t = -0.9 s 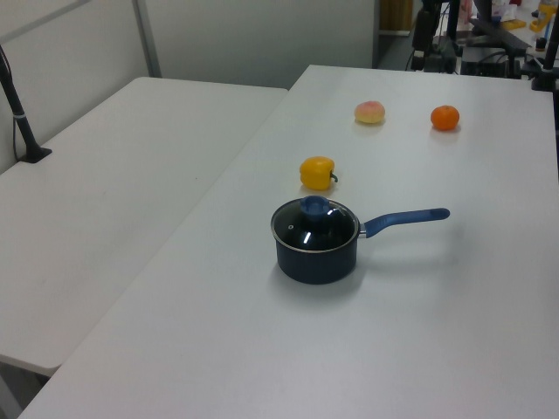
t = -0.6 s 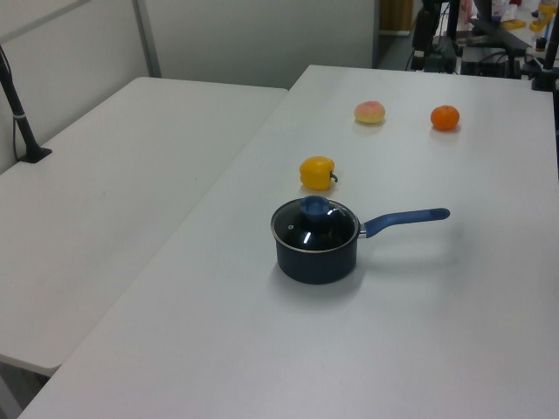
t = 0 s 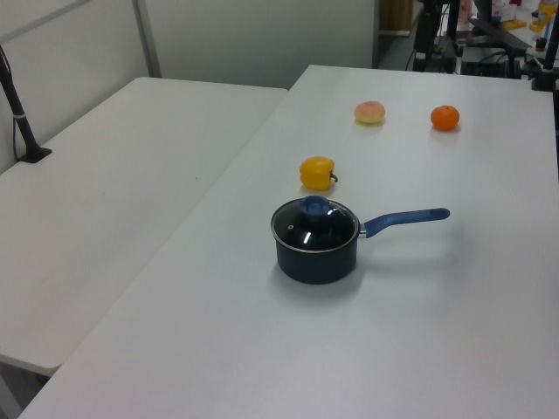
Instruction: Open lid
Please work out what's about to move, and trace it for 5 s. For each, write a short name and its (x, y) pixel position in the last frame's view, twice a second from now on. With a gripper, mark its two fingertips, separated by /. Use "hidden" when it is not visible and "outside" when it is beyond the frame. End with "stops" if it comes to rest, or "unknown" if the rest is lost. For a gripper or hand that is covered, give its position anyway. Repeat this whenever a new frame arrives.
glass lid with blue knob: (315, 223) (315, 223) (315, 223) (315, 223) (315, 223) (315, 223) (314, 220) (316, 206) (342, 171) (408, 126) (468, 126)
gripper: (424, 60)/(417, 73) (415, 85)/(411, 100) (365, 129)/(352, 146) (334, 165)/(321, 185) (321, 182)/(309, 206) (318, 198)/(309, 225) (316, 208)/(310, 224) (313, 202)/(308, 215) (343, 163)/(338, 176) (403, 121)/(400, 132) (477, 119)/(478, 129)

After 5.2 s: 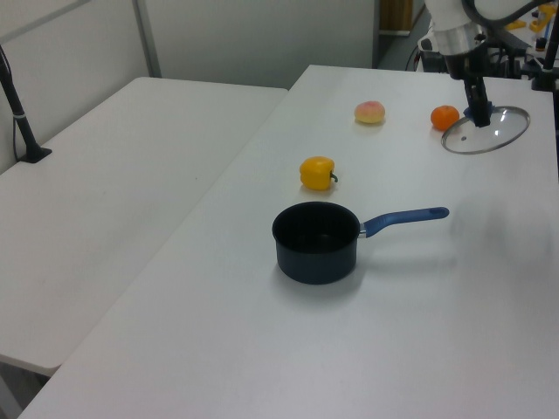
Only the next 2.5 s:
glass lid with blue knob: (485, 128) (465, 165) (457, 187) stops
gripper: (483, 125)/(485, 134) (465, 160)/(465, 170) (458, 182)/(457, 192) (462, 176)/(456, 194) (454, 123)/(444, 142) (457, 54)/(442, 67)

